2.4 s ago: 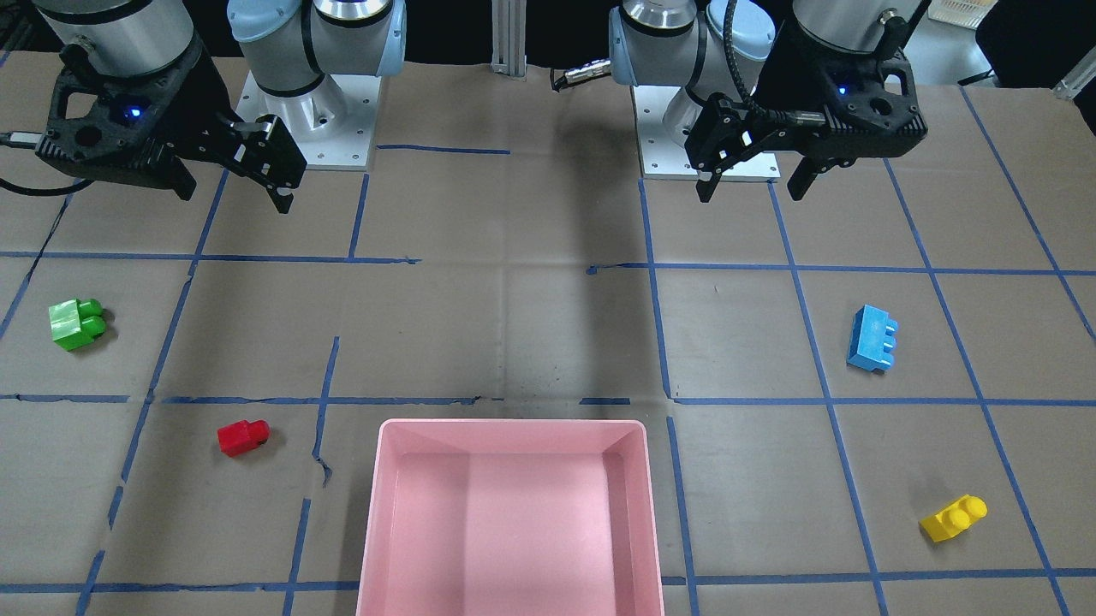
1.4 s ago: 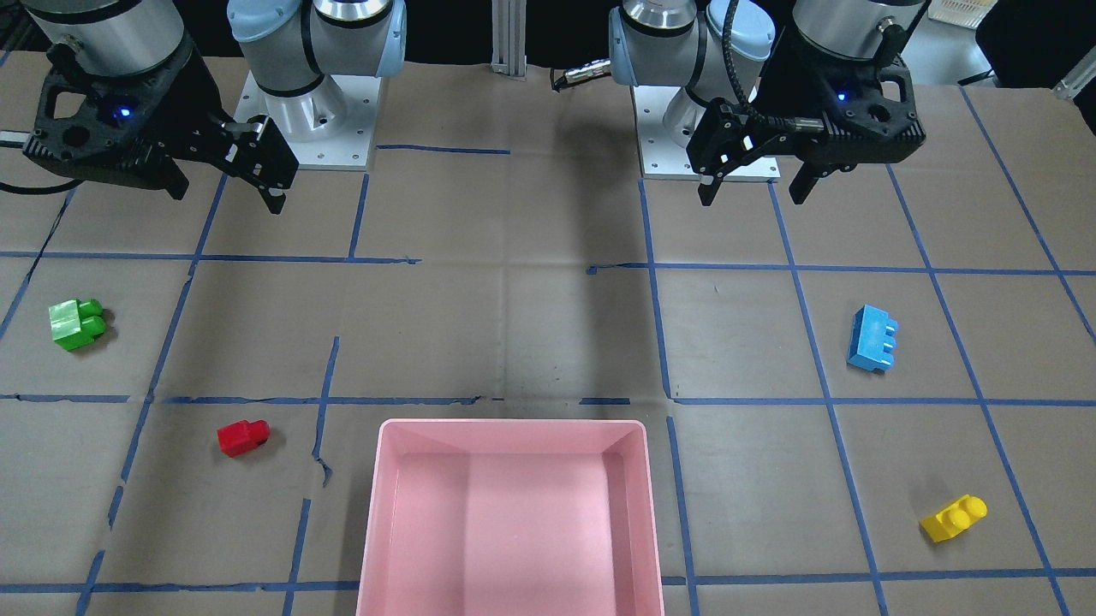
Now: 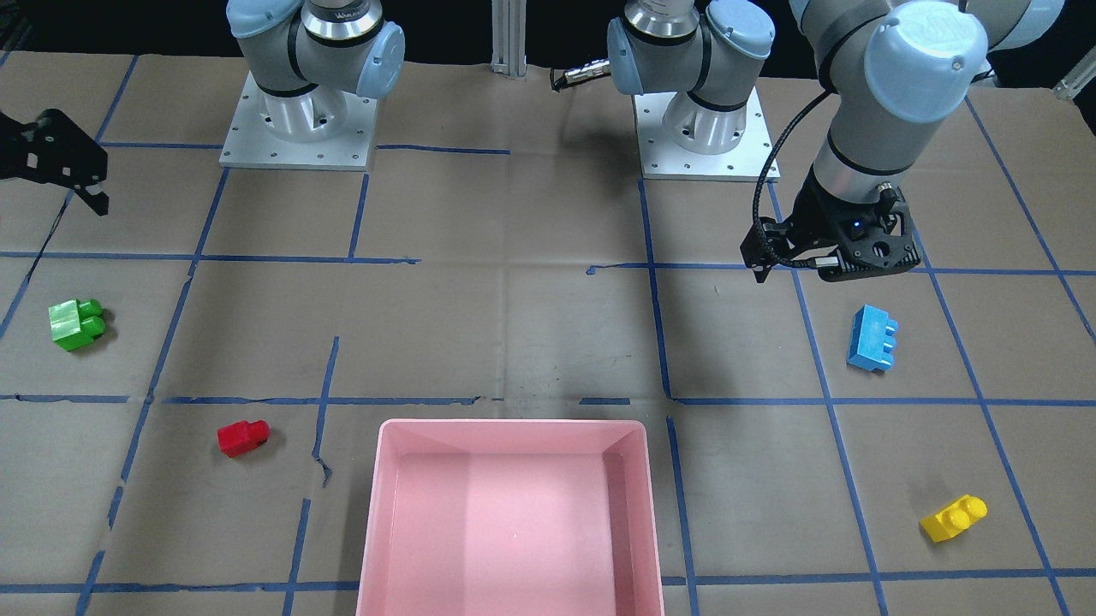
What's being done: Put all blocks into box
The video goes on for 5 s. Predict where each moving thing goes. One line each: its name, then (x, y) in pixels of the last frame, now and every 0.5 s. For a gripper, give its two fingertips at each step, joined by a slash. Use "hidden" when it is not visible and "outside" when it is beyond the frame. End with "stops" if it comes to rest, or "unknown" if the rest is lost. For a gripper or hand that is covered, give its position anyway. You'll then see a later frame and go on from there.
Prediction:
blue block: (873, 339) (873, 339) (873, 339) (873, 339) (873, 339) (873, 339) (872, 341) (873, 345) (875, 349) (866, 361) (812, 402)
green block: (77, 323) (77, 323) (77, 323) (77, 323) (77, 323) (77, 323) (77, 323) (76, 324) (74, 325) (64, 326) (22, 332)
robot's left gripper: (833, 271)/(765, 280) (850, 286)/(785, 297) (880, 304)/(816, 313) (914, 328)/(849, 321) (930, 344)/(875, 326) (911, 357)/(863, 332) (890, 354)/(846, 329) (880, 353)/(848, 335) (876, 351)/(861, 344) (873, 363)/(868, 360) (822, 399)/(817, 397)
robot's right gripper: (75, 207)/outside outside outside (34, 243)/outside (64, 284)/outside (78, 300)/(11, 321) (93, 305)/(30, 330) (103, 306)/(42, 333) (107, 309)/(52, 334) (92, 314)/(52, 332) (43, 324)/outside

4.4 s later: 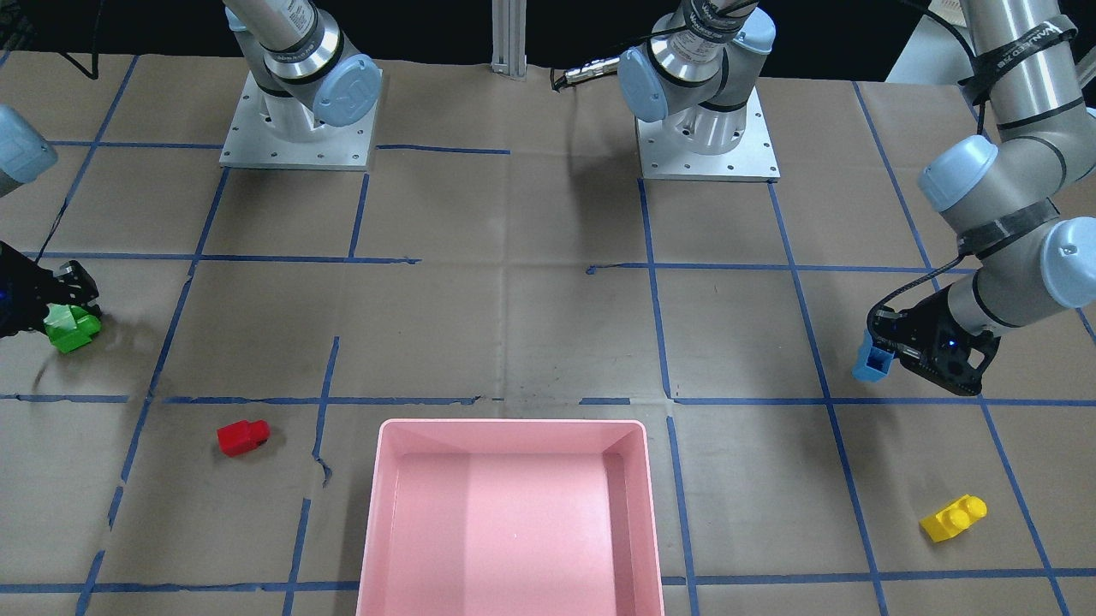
blue block: (877, 352) (822, 394) (760, 440) (679, 495) (598, 551) (565, 573) stops
green block: (72, 325) (30, 331) (5, 334) (14, 330) (24, 327) (116, 341) (265, 367) (383, 464) (427, 505) (463, 536) (465, 527)
robot's left gripper: (874, 359)/(869, 357) (836, 391)/(831, 388) (734, 448)/(728, 447) (629, 517)/(622, 518) (622, 517)/(574, 522) (703, 532)/(633, 515) (820, 543)/(755, 494) (903, 553)/(845, 491) (988, 539)/(931, 484) (981, 547)/(928, 492) (953, 533)/(918, 497)
robot's right gripper: (95, 314)/(56, 332) (56, 321)/(10, 339) outside outside (63, 316)/(1, 322) (190, 320)/(130, 318) (312, 359)/(253, 354) (428, 466)/(369, 462) (473, 513)/(421, 511) (494, 510)/(417, 507) (483, 489)/(399, 487)

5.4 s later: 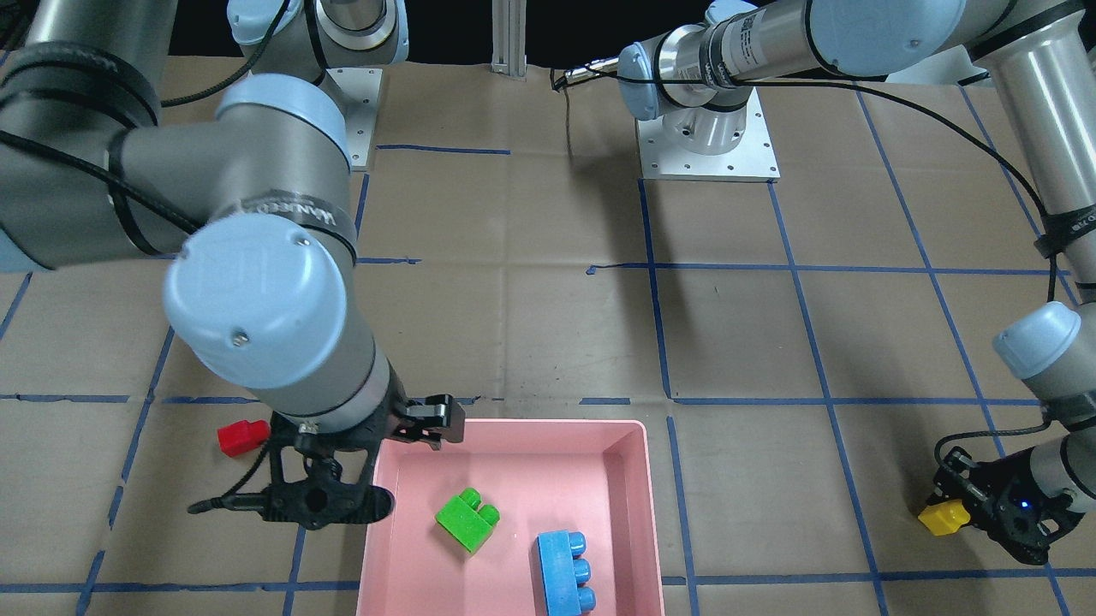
yellow block: (949, 515) (862, 512) (775, 508) (687, 505) (597, 509) (507, 513) (513, 499) (528, 483) (534, 476) stops
robot's left gripper: (949, 520)/(929, 500) (904, 500)/(882, 481) (811, 494)/(784, 483) (694, 488)/(666, 491) (581, 488)/(556, 498) (509, 494)/(479, 506) (562, 454)/(493, 473) (633, 386)/(558, 398) (696, 285)/(613, 284) (748, 210)/(661, 200) (797, 208)/(711, 203)
robot's right gripper: (418, 427)/(328, 426) (293, 368)/(204, 371) (230, 377)/(145, 379) (235, 405)/(157, 407) (254, 420)/(179, 431) (253, 425)/(181, 430) (246, 438)/(185, 417) (240, 471)/(204, 424) (248, 466)/(215, 418) (256, 450)/(229, 407) (257, 445)/(241, 419)

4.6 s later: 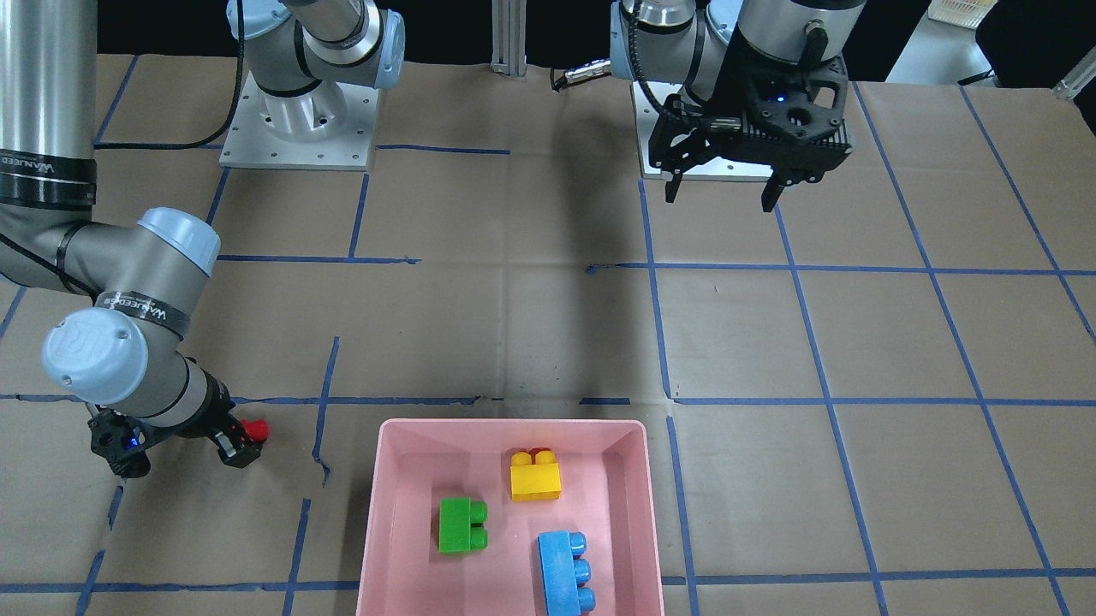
red block: (243, 436) (234, 443) (224, 450) (215, 457) (294, 484) (377, 512) (461, 540) (501, 597) stops
robot's left gripper: (758, 209)/(671, 200) (799, 208)/(712, 203) (802, 205)/(716, 200) (804, 200)/(718, 195) (806, 208)/(719, 203) (806, 214)/(719, 210) (806, 210)/(719, 206) (807, 205)/(720, 201) stops
robot's right gripper: (256, 450)/(230, 408) (256, 444)/(243, 421) (238, 454)/(227, 435) (238, 464)/(225, 443) (373, 467)/(350, 452) (486, 514)/(459, 507) (509, 532)/(449, 527) (496, 501)/(416, 495) (385, 392)/(300, 388) (293, 262)/(206, 258) (290, 206)/(201, 202)

